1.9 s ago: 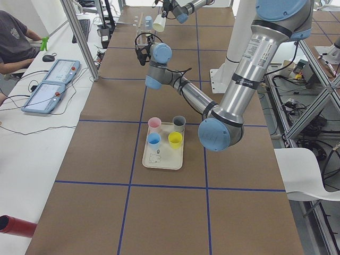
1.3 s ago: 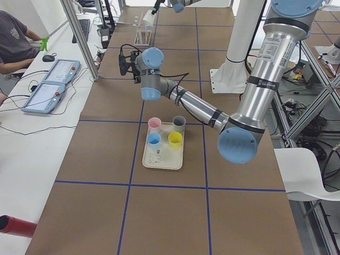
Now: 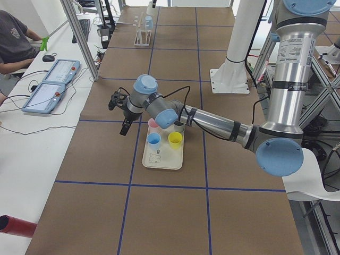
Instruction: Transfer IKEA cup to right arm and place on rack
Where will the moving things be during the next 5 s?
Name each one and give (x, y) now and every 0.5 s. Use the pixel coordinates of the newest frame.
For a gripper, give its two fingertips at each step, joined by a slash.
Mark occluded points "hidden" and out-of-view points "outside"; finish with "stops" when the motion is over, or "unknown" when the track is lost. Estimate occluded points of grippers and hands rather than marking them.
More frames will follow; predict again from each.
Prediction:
cream cup: (151, 8) (150, 12) (148, 16) (148, 18) (148, 19) (148, 21) (148, 22) (148, 23) (148, 25) stops
robot's left gripper: (122, 134)/(128, 119) (124, 138)/(130, 124) (124, 138)/(130, 124) (125, 137)/(130, 123) (125, 136)/(130, 122) (125, 136)/(131, 122) (126, 136)/(131, 121) (126, 136)/(132, 121) (128, 138)/(134, 124) (138, 149)/(142, 133) (147, 150)/(150, 136)
robot's right gripper: (154, 9)/(153, 6) (150, 13)/(150, 10) (149, 16)/(149, 13) (149, 17)/(148, 15) (149, 19)/(148, 16) (149, 20)/(148, 17) (149, 20)/(148, 18) (149, 20)/(148, 16) (147, 16)/(147, 13) (148, 14)/(148, 10) (149, 14)/(149, 10)

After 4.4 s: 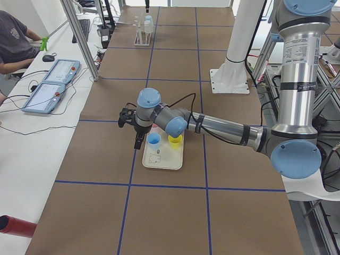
blue cup: (154, 141) (154, 141) (154, 141) (154, 141) (154, 141) (155, 139) (157, 138) (156, 129) (152, 108) (149, 88) hidden
robot's left gripper: (138, 148)/(142, 133) (146, 151)/(148, 136) (154, 148)/(156, 134) (152, 150)/(154, 137) (152, 151)/(154, 140) (153, 150)/(154, 143) (156, 145)/(156, 142) (157, 142)/(157, 142) (153, 136)/(153, 136) (150, 97)/(150, 97) (157, 75)/(157, 74)
robot's right gripper: (148, 14)/(147, 10) (149, 14)/(149, 10) (150, 15)/(149, 11) (151, 16)/(150, 12) (151, 16)/(150, 13) (151, 17)/(150, 13) (151, 17)/(151, 13) (152, 17)/(151, 13) (151, 16)/(150, 12) (152, 17)/(152, 14) (153, 19)/(154, 20)

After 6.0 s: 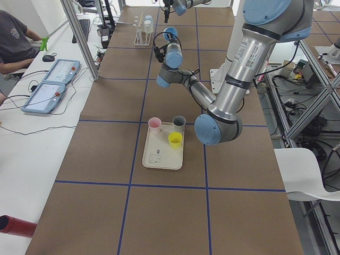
blue cup: (170, 35) (172, 30) (176, 27) (179, 24) (182, 21) (182, 20) (183, 20) (181, 20) (178, 20) (174, 21) (162, 27)
robot's left gripper: (173, 41)/(173, 40) (176, 36)/(176, 35) (184, 33)/(183, 32) (186, 29)/(185, 28) (186, 28)/(186, 28) (186, 26)/(186, 25) (186, 26)/(186, 26) (187, 27)/(186, 26) (189, 31)/(182, 23) (178, 45)/(170, 33) (161, 68)/(156, 53)
robot's right gripper: (166, 17)/(166, 24) (174, 15)/(174, 27) (177, 15)/(176, 29) (179, 15)/(179, 29) (181, 13)/(180, 28) (181, 13)/(180, 28) (181, 13)/(181, 27) (181, 14)/(181, 25) (181, 14)/(180, 25) (176, 14)/(175, 24) (162, 21)/(161, 29)

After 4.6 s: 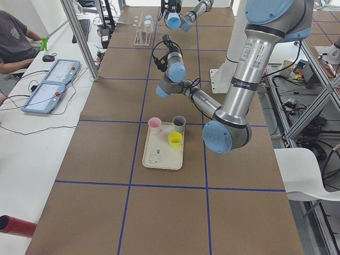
blue cup: (174, 21) (160, 26) (153, 18) (146, 10) (149, 12) (153, 17) (151, 19) (149, 21) (147, 23) (146, 25) (146, 27)
robot's left gripper: (175, 49)/(167, 36) (157, 72)/(153, 56) (138, 91)/(135, 74) (131, 105)/(129, 88) (126, 118)/(126, 101) (127, 126)/(127, 110) stops
robot's right gripper: (173, 15)/(173, 25) (160, 21)/(159, 28) (149, 11)/(149, 15) (145, 7)/(146, 9) (150, 12)/(151, 10) (154, 16)/(154, 13) (152, 19)/(152, 16) (149, 21)/(149, 17) (147, 23)/(147, 19) (145, 24)/(145, 21) (146, 27)/(146, 23)

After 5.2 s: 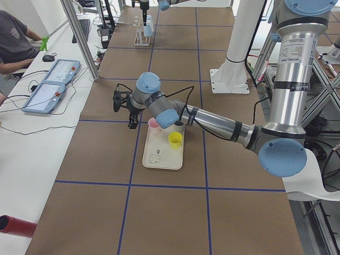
yellow cup: (175, 140) (175, 140) (175, 140) (175, 140) (175, 140) (175, 140) (176, 140) (173, 130) (165, 107) (157, 84) (157, 65)
robot's left gripper: (130, 126)/(130, 109) (134, 131)/(134, 115) (160, 145)/(158, 130) (176, 151)/(174, 137) (178, 151)/(176, 137) (177, 150)/(176, 139) (176, 146)/(176, 143) (176, 143)/(176, 143) (169, 129)/(169, 129) (157, 94)/(157, 94) (161, 62)/(161, 61)
robot's right gripper: (146, 27)/(146, 23) (145, 24)/(145, 19) (145, 21)/(145, 17) (145, 20)/(145, 17) (146, 21)/(146, 17) (146, 20)/(146, 16) (147, 19)/(147, 16) (147, 19)/(147, 16) (148, 18)/(148, 15) (155, 18)/(156, 16) (158, 18)/(160, 19)

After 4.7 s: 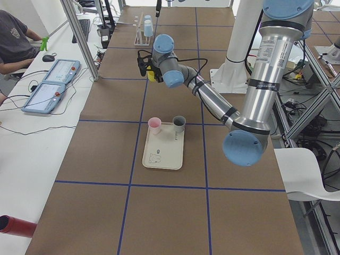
yellow cup: (153, 74) (161, 56) (168, 39) (175, 23) (177, 20) (179, 17) (179, 17) (179, 18) (178, 17) (173, 20) (167, 25)
robot's left gripper: (156, 77)/(156, 77) (163, 51)/(163, 51) (174, 35)/(174, 35) (179, 29)/(178, 28) (183, 24)/(183, 24) (183, 23)/(183, 23) (183, 24)/(183, 23) (182, 23)/(182, 23) (183, 26)/(180, 22) (182, 33)/(174, 21) (165, 54)/(158, 40)
robot's right gripper: (158, 19)/(159, 18) (159, 17)/(160, 21) (164, 14)/(165, 23) (172, 10)/(173, 23) (176, 10)/(177, 24) (177, 10)/(178, 25) (177, 10)/(178, 25) (177, 10)/(178, 24) (178, 11)/(178, 22) (177, 12)/(178, 22) (169, 18)/(170, 27)

